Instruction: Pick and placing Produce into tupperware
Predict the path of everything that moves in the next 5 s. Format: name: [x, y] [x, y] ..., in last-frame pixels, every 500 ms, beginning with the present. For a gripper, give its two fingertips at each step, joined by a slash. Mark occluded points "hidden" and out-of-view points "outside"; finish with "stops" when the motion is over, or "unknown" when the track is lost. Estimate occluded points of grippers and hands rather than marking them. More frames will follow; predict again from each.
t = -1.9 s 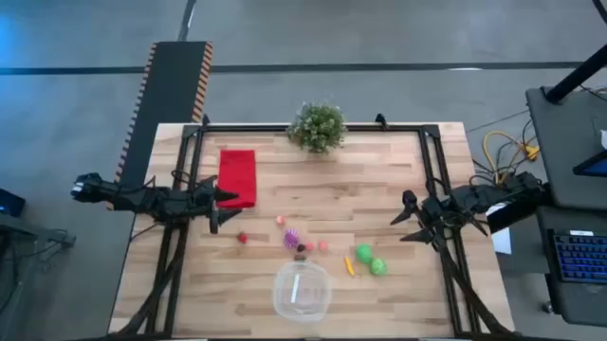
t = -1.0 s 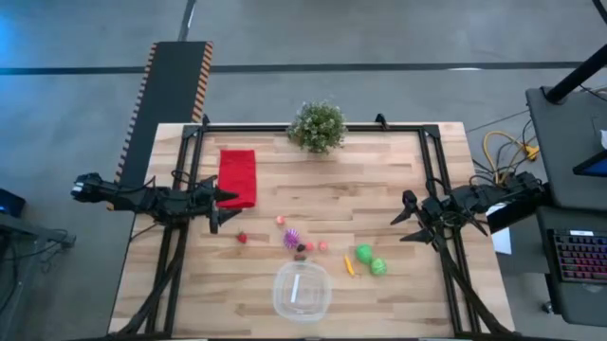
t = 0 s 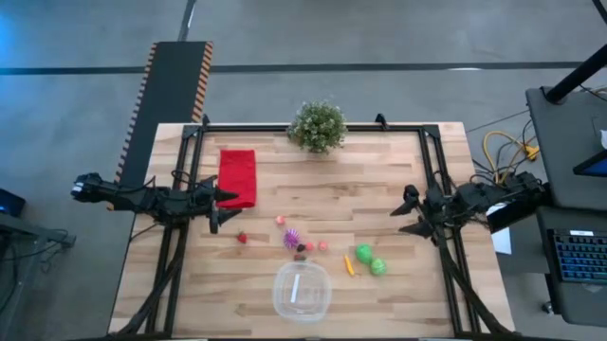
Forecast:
clear plastic container: [303, 291] [303, 291] [303, 291] [303, 291] [303, 291] [303, 291] [303, 291] [303, 291] [303, 291] [311, 288] [318, 286]
robot's left gripper: [238, 197]/[242, 211] [236, 178]/[237, 191] [227, 168]/[224, 178] [230, 167]/[226, 175] [252, 169]/[256, 178] [267, 144]/[272, 154] [271, 125]/[274, 133] [286, 125]/[287, 132] [291, 132]/[292, 139] [295, 128]/[297, 136] [295, 131]/[298, 138]
robot's right gripper: [398, 228]/[390, 214] [421, 189]/[413, 174] [423, 187]/[413, 175] [427, 172]/[418, 163] [419, 162]/[414, 155] [416, 160]/[413, 154] [416, 158]/[414, 152] [417, 151]/[416, 149] stops

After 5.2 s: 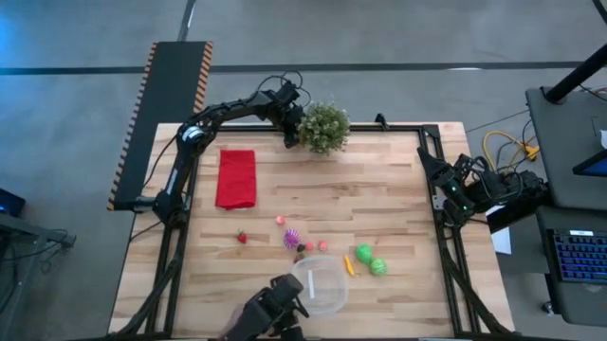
orange toy carrot: hidden [300, 138] [298, 137] [286, 135] [274, 155] [286, 181] [304, 215] [320, 248] [325, 266] [325, 270] [327, 271]
robot's left gripper: [295, 132]/[297, 139] [296, 133]/[298, 137] [290, 136]/[291, 141] [275, 136]/[277, 141] [267, 156]/[270, 162] [280, 181]/[282, 188] [297, 220]/[299, 228] [305, 249]/[306, 257] [314, 265]/[317, 273] [313, 268]/[315, 275] [317, 265]/[321, 275]
robot's right gripper: [418, 150]/[417, 149] [418, 150]/[417, 149] [418, 150]/[417, 149] [418, 150]/[417, 149] [417, 152]/[416, 149] [411, 158]/[409, 155] [401, 176]/[397, 172] [400, 185]/[393, 181] [395, 188]/[390, 185] stops

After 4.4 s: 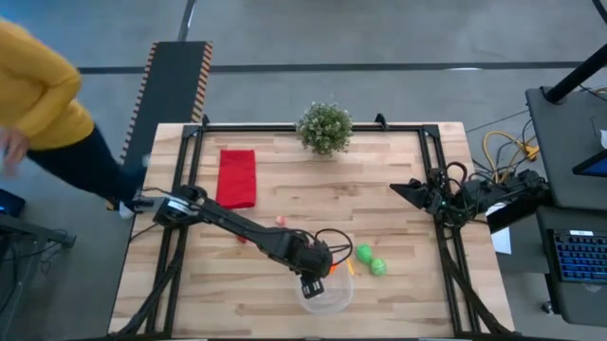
robot's left gripper: [313, 268]/[316, 276] [316, 266]/[320, 275] [322, 262]/[327, 277] [324, 242]/[330, 258] [310, 243]/[316, 259] [303, 250]/[309, 266] stops
robot's right gripper: [394, 190]/[390, 186] [394, 190]/[389, 186] [394, 196]/[388, 192] [418, 187]/[404, 179] [376, 220]/[383, 210] [363, 241]/[370, 227] [351, 253]/[357, 239] [346, 262]/[354, 248] [348, 263]/[355, 249] [355, 271]/[358, 255] [348, 270]/[355, 257]

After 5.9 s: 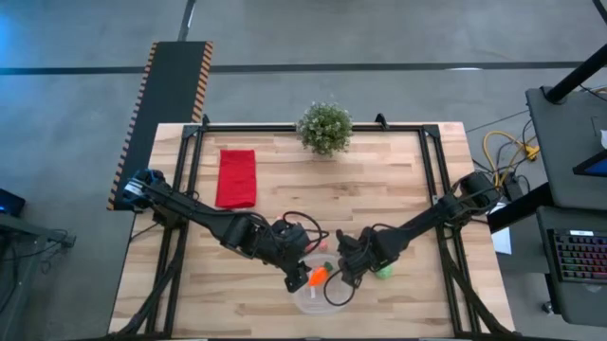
yellow toy corn: hidden hidden hidden hidden hidden hidden [337, 278] [322, 288] [303, 302] stops
robot's left gripper: [304, 253]/[310, 268] [304, 253]/[310, 268] [304, 253]/[310, 268] [304, 253]/[310, 268] [304, 253]/[310, 268] [304, 252]/[311, 268] [304, 253]/[310, 269] [298, 260]/[305, 276] [296, 261]/[302, 277] stops
robot's right gripper: [349, 267]/[355, 254] [346, 277]/[351, 263] [349, 278]/[353, 268] [348, 280]/[350, 273] [348, 273]/[349, 271] [352, 265]/[353, 263] [345, 278]/[346, 275] [335, 289]/[336, 284] [364, 258]/[366, 251] [384, 268]/[393, 252] [384, 278]/[394, 264]

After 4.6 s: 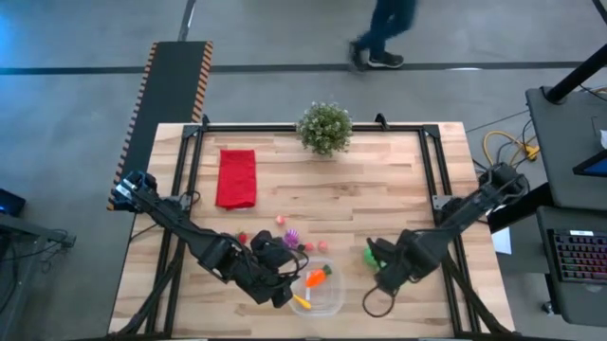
robot's right gripper: [386, 273]/[395, 257] [384, 278]/[395, 263] [381, 282]/[391, 264] [378, 279]/[388, 262] [378, 276]/[385, 264] [374, 284]/[383, 269] [377, 283]/[386, 267] [374, 290]/[384, 270] [373, 286]/[382, 268] [374, 284]/[380, 270] [360, 295]/[365, 280]

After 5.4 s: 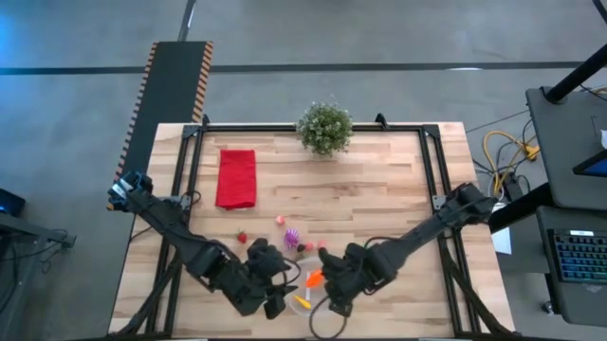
robot's left gripper: [291, 270]/[297, 287] [282, 273]/[288, 291] [281, 270]/[288, 288] [282, 269]/[288, 286] [282, 268]/[289, 285] [283, 267]/[289, 284] [283, 267]/[289, 284] [282, 267]/[289, 284] [282, 266]/[289, 283] [279, 267]/[286, 284] [274, 267]/[280, 285]
robot's right gripper: [335, 292]/[341, 276] [333, 294]/[338, 278] [340, 282]/[347, 260] [374, 258]/[385, 240] [374, 258]/[387, 244] [371, 264]/[383, 249] [364, 265]/[374, 251] [366, 264]/[375, 253] [358, 266]/[366, 255] [331, 284]/[337, 270] [328, 290]/[333, 273]

